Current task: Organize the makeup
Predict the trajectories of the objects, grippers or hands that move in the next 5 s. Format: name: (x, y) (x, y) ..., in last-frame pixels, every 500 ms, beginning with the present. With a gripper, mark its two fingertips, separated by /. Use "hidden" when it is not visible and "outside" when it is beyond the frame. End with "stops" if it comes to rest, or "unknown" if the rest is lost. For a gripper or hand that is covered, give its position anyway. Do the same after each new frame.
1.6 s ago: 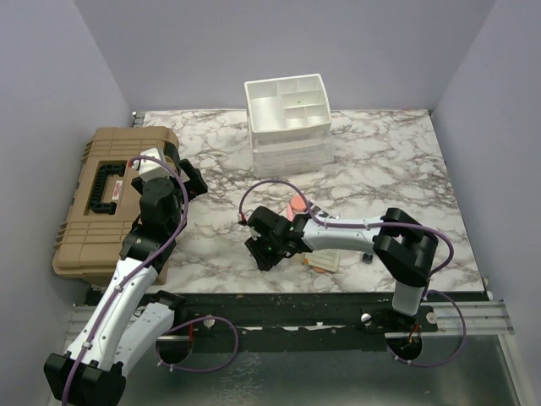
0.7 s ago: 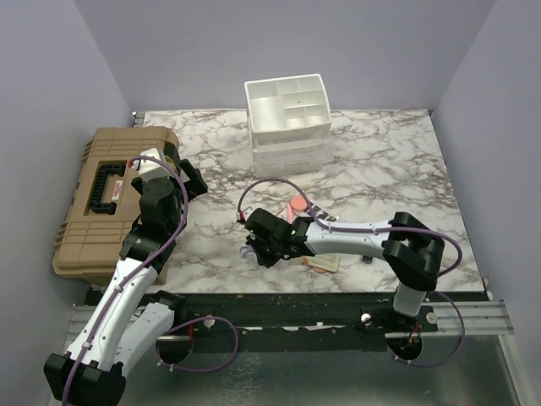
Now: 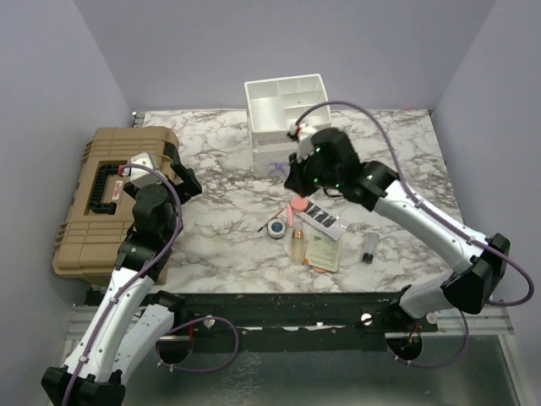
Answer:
purple eyelash curler: (282, 168) (288, 154) (293, 143) (293, 145) (295, 147) (303, 151) (304, 151) (305, 150) (305, 149) (303, 145) hidden
robot's left gripper: (160, 181)/(190, 169) (170, 183)/(200, 173) (174, 183)/(204, 174) (174, 183)/(204, 174) (174, 183)/(204, 174) (175, 183)/(205, 174) (175, 183)/(205, 174) (187, 183)/(216, 176) (229, 162)/(253, 159) (247, 156)/(269, 155) (252, 153)/(273, 153)
robot's right gripper: (285, 185)/(285, 185) (299, 156)/(299, 156) (299, 155)/(299, 155) (297, 156)/(298, 155) (297, 155)/(300, 153) (298, 147)/(300, 146) (298, 140)/(299, 139) (292, 146)/(295, 142) (293, 151)/(300, 143) (299, 145)/(299, 144) (300, 139)/(300, 138)

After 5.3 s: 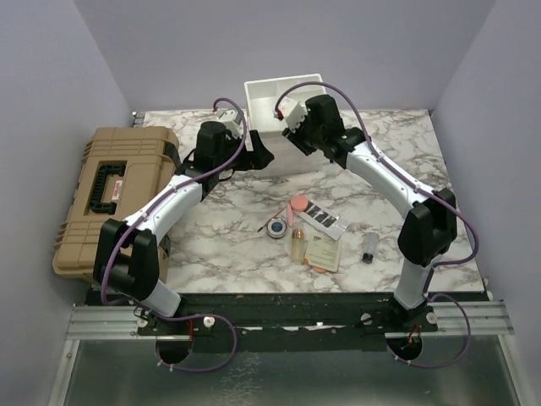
round silver and blue compact: (276, 228) (276, 228) (276, 228) (276, 228) (276, 228) (275, 229) (264, 242) (257, 251) stops
robot's left gripper: (252, 156)/(273, 156) (252, 150)/(274, 152) (235, 134)/(261, 136) (215, 131)/(241, 127) (208, 126)/(235, 121) (208, 130)/(235, 124) (202, 126)/(229, 120) stops
robot's right gripper: (297, 143)/(303, 133) (297, 142)/(307, 131) (297, 150)/(319, 138) (256, 216)/(271, 202) (263, 227)/(281, 214) (263, 226)/(282, 215) (254, 240)/(269, 230) (258, 229)/(275, 218) (279, 218)/(293, 214) (284, 218)/(294, 215) (284, 216)/(291, 214)

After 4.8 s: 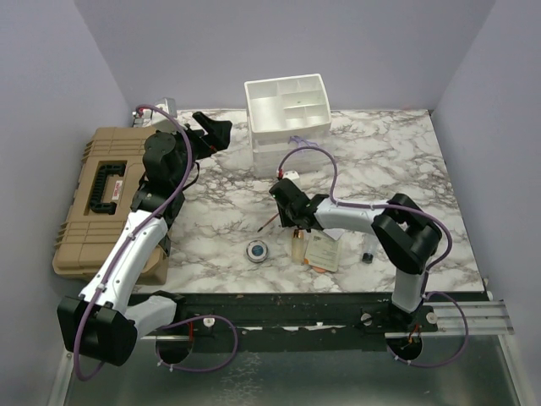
robot's left gripper: (204, 130)/(229, 122) (205, 130)/(230, 122) (208, 132)/(234, 125) (212, 133)/(237, 126) (212, 133)/(237, 127) (212, 133)/(237, 127) (214, 134)/(239, 128) (216, 134)/(240, 128) (216, 132)/(240, 126) (218, 130)/(243, 124) (220, 128)/(244, 123)
robot's right gripper: (285, 218)/(293, 216) (286, 215)/(289, 214) (284, 210)/(286, 210) (281, 216)/(290, 213) (281, 214)/(290, 210) (283, 213)/(286, 211) (279, 207)/(282, 206) (279, 211)/(287, 206) (283, 213)/(286, 211) (281, 209)/(281, 209) (278, 211)/(285, 207)

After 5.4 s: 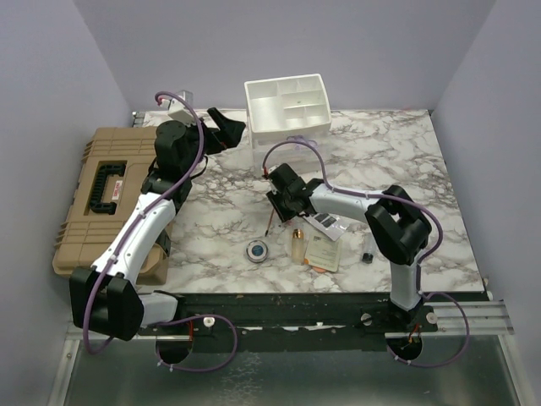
thin pink makeup brush: (270, 220) (266, 220) (254, 222) (254, 222) (254, 222) hidden hidden hidden (264, 186) (287, 209) (279, 216)
robot's left gripper: (219, 129)/(243, 123) (217, 132)/(241, 127) (216, 132)/(240, 127) (210, 132)/(235, 126) (207, 131)/(232, 125) (206, 132)/(232, 126) (206, 133)/(232, 127) (205, 133)/(232, 127) (200, 131)/(227, 125) (199, 128)/(227, 123) (205, 131)/(232, 126)
robot's right gripper: (281, 217)/(287, 213) (276, 221)/(276, 221) (275, 227)/(279, 224) (253, 220)/(262, 217) (250, 227)/(259, 224) (256, 231)/(257, 230) (259, 227)/(259, 227) (263, 223)/(263, 223) (273, 193)/(273, 193) (297, 168)/(297, 168) (288, 220)/(295, 213)

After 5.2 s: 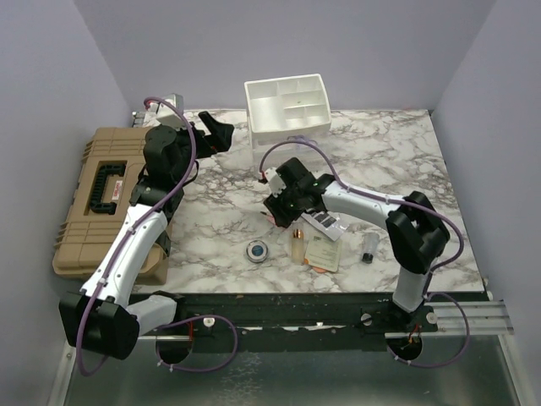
thin pink makeup brush: (276, 218) (276, 218) (276, 218) (276, 218) (276, 217) (267, 212) (246, 207) (232, 203) (232, 203) (232, 203) (240, 210)
robot's left gripper: (205, 130)/(232, 125) (203, 129)/(230, 124) (203, 130)/(230, 125) (203, 130)/(230, 125) (203, 130)/(230, 125) (203, 130)/(230, 125) (203, 130)/(230, 125) (176, 130)/(205, 119) (150, 133)/(180, 117) (149, 135)/(180, 120) (156, 137)/(187, 124)
robot's right gripper: (277, 224)/(286, 213) (270, 215)/(276, 206) (261, 213)/(268, 204) (261, 213)/(264, 208) (260, 208)/(260, 208) (262, 203)/(262, 203) (259, 181)/(259, 181) (238, 195)/(243, 186) (218, 199)/(224, 186) (215, 203)/(218, 195) (222, 209)/(222, 209)

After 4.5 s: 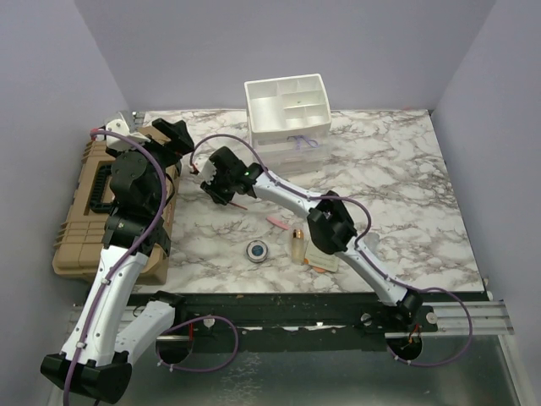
thin pink makeup brush: (232, 203) (240, 210) (245, 216) (239, 216) (234, 216) (237, 221) (243, 223) (251, 222) (257, 221) stops
robot's left gripper: (151, 136)/(182, 121) (157, 137)/(188, 125) (161, 136)/(193, 125) (168, 136)/(199, 125) (167, 134)/(198, 124) (166, 134)/(198, 124) (166, 133)/(197, 123) (168, 134)/(200, 124) stops
robot's right gripper: (214, 203)/(217, 198) (224, 211)/(224, 211) (232, 204)/(232, 204) (235, 217)/(238, 211) (222, 221)/(225, 209) (217, 225)/(218, 218) (228, 220)/(228, 220) (242, 220)/(243, 216) stops

